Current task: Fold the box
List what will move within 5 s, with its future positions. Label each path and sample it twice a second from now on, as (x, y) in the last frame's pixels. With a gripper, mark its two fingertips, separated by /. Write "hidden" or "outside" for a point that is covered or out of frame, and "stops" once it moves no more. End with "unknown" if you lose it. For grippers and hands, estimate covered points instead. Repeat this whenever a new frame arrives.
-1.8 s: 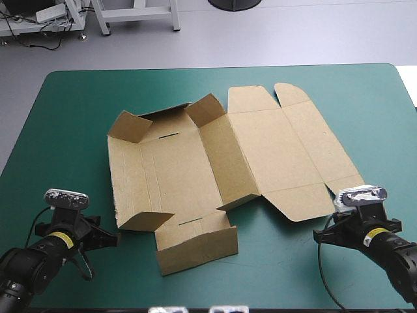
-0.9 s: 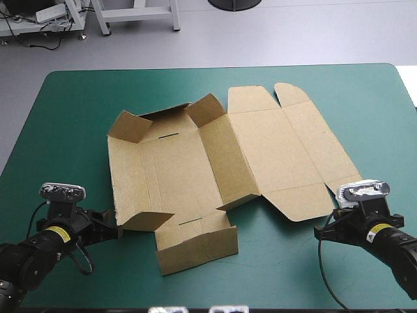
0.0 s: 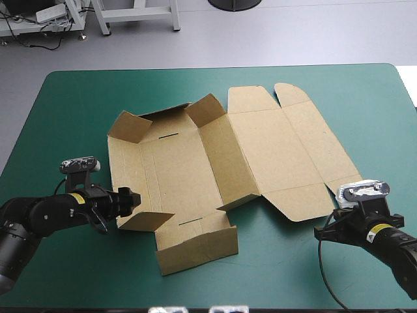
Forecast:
brown cardboard box: (224, 171) (224, 171) (224, 171) (224, 171) (224, 171) (224, 171) (223, 172) (214, 185) (213, 204) (217, 208) (215, 210)
left gripper: (128, 194)/(140, 199) (110, 190)/(123, 192) (117, 199)/(130, 195) (122, 204)/(136, 197) (126, 207)/(139, 198) (129, 208)/(140, 201) (127, 200)/(131, 198) (114, 178)/(117, 177) (133, 145)/(136, 146) (150, 137)/(152, 139) (152, 141)/(154, 143)
right gripper: (335, 214)/(339, 213) (335, 214)/(339, 213) (335, 214)/(339, 213) (335, 214)/(339, 213) (335, 214)/(339, 213) (335, 214)/(339, 213) (335, 214)/(339, 213) (335, 214)/(339, 213) (335, 214)/(339, 213) (331, 215)/(334, 213) (321, 211)/(325, 209)

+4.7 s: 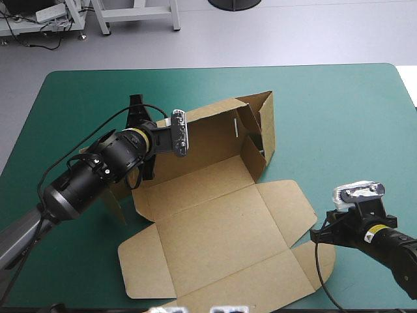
brown cardboard box: (217, 210) (214, 209) (211, 209) (209, 209) stops
left gripper: (152, 138)/(154, 140) (152, 143)/(154, 145) (152, 148)/(154, 150) (152, 153)/(154, 155) stops
right gripper: (328, 215)/(332, 213) (317, 208)/(321, 205) (307, 200)/(310, 198) (299, 192)/(302, 189) (266, 169)/(268, 166) (240, 151)/(241, 147) (244, 121)/(247, 118) (246, 94)/(249, 91) (248, 109)/(252, 107) (249, 120)/(252, 117) (250, 128)/(253, 126)

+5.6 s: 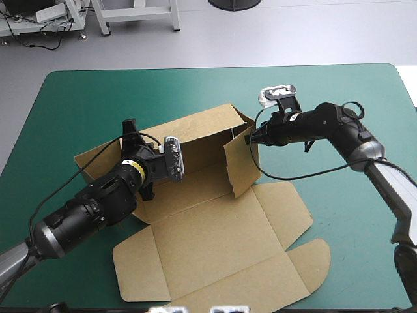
brown cardboard box: (207, 211) (206, 212) (206, 212) (205, 213) (205, 213) (204, 213) (203, 213) (201, 212) (199, 211) (196, 211) (195, 212)
left gripper: (152, 154)/(154, 156) (152, 154)/(154, 156) (152, 154)/(154, 156) (152, 155)/(154, 156) (152, 155)/(154, 156) (152, 155)/(154, 156) (151, 153)/(153, 155) (149, 152)/(152, 154) (147, 151)/(150, 153) (145, 151)/(147, 153) (143, 153)/(147, 158)
right gripper: (250, 138)/(253, 136) (249, 143)/(251, 139) (248, 148)/(250, 144) (246, 155)/(252, 148) (242, 157)/(250, 147) (238, 152)/(248, 142) (233, 149)/(244, 140) (228, 147)/(239, 139) (223, 146)/(232, 139) (219, 144)/(224, 140) (219, 143)/(222, 141)

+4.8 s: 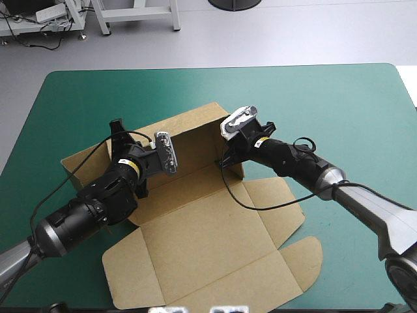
brown cardboard box: (195, 211) (194, 213) (200, 211) (205, 209) (210, 207) (235, 208) (243, 220) (244, 222) (248, 219) stops
left gripper: (143, 152)/(145, 154) (143, 154)/(151, 169) (148, 151)/(159, 171) (153, 148)/(168, 173) (158, 145)/(176, 175) (134, 121)/(142, 150) (29, 105)/(40, 119) (55, 137)/(67, 146) (62, 137)/(72, 144) (65, 137)/(76, 143) (66, 137)/(77, 144)
right gripper: (220, 143)/(223, 140) (218, 144)/(222, 141) (227, 141)/(230, 139) (235, 138)/(238, 136) (244, 136)/(247, 134) (268, 132)/(272, 131) (274, 143)/(278, 142) (273, 149)/(277, 147) (266, 140)/(274, 138) (263, 141)/(273, 138) (264, 152)/(275, 147)

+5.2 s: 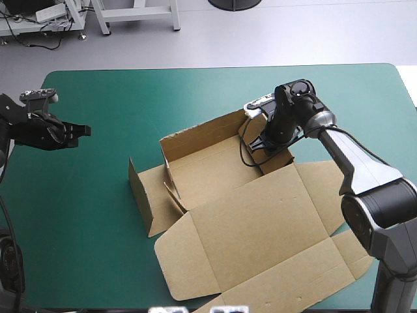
brown cardboard box: (251, 218) (256, 194) (270, 137) (261, 136) (263, 133) (267, 135) (272, 138) (272, 140) (262, 148) (255, 154) (248, 154)
left gripper: (68, 138)/(78, 144) (77, 133)/(86, 138) (102, 124)/(110, 129) (141, 114)/(144, 117) (167, 108)/(167, 111) (174, 102)/(175, 104) (173, 98)/(174, 100) (175, 94)/(176, 96) (176, 94)/(177, 96) (184, 101)/(184, 105) (183, 98)/(183, 102)
right gripper: (266, 153)/(276, 149) (280, 130)/(285, 128) (326, 91)/(330, 89) (322, 86)/(326, 84) (323, 86)/(327, 84) (324, 88)/(328, 86) (324, 90)/(328, 88) (321, 93)/(325, 91) (308, 96)/(311, 94) (297, 98)/(301, 96) (290, 98)/(294, 97)

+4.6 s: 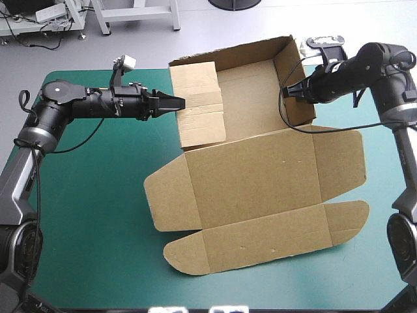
brown cardboard box: (255, 155) (247, 154) (239, 154) (231, 155) (221, 163) (216, 166) (214, 173) (211, 183) (206, 191) (206, 201) (207, 204)
left gripper: (185, 102)/(185, 106) (182, 97)/(183, 101) (179, 92)/(181, 97) (174, 91)/(176, 95) (161, 99)/(164, 102) (155, 103)/(159, 105) (151, 110)/(156, 111) (147, 120)/(152, 121) (145, 128)/(150, 128) (151, 136)/(156, 137) (156, 139)/(160, 139)
right gripper: (296, 98)/(300, 96) (289, 98)/(293, 97) (283, 98)/(287, 97) (275, 100)/(279, 99) (265, 107)/(271, 106) (262, 114)/(268, 113) (262, 121)/(267, 119) (259, 127)/(264, 125) (255, 132)/(260, 131) (253, 140)/(258, 139) (254, 145)/(259, 144)

